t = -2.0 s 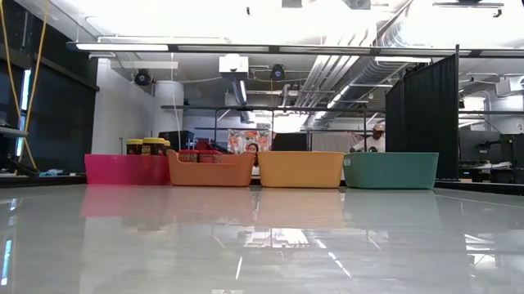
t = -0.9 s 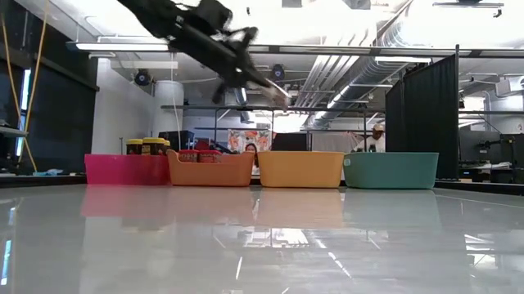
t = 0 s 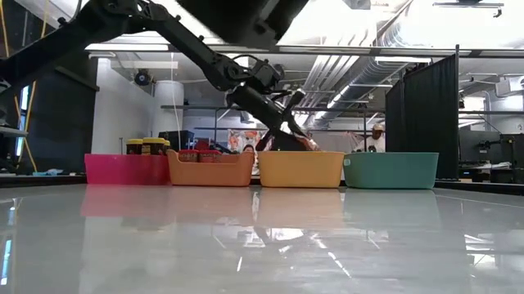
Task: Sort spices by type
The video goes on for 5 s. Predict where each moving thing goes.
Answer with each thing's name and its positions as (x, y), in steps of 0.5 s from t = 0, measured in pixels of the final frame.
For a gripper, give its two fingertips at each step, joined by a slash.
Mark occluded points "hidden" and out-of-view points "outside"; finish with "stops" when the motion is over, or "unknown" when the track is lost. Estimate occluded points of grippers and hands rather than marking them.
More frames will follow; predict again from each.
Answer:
robot's left gripper: (309, 139)/(309, 139) (304, 146)/(310, 138) (291, 138)/(299, 129) (294, 82)/(297, 73) (252, 26)/(252, 26) (171, 33)/(171, 33) (147, 58)/(147, 58) (148, 63)/(148, 63) (148, 66)/(148, 66) (145, 53)/(145, 53) (134, 45)/(134, 45)
robot's right gripper: outside outside outside outside outside outside outside outside (402, 47)/(402, 47) (405, 67)/(405, 67) (401, 111)/(401, 111)

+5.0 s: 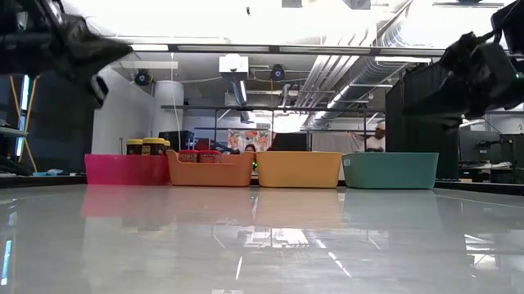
robot's left gripper: (134, 45)/(134, 45) (128, 63)/(128, 63) (128, 63)/(128, 63) (129, 64)/(129, 64) (129, 66)/(129, 66) (129, 66)/(129, 66) (129, 66)/(129, 66) (129, 66)/(129, 66) (129, 66)/(129, 66) (124, 68)/(124, 68) (124, 68)/(124, 68)
robot's right gripper: (401, 111)/(401, 111) (407, 112)/(407, 113) (407, 72)/(407, 72) (400, 82)/(400, 82) (400, 82)/(400, 82) (401, 80)/(401, 80) (411, 74)/(411, 74) stops

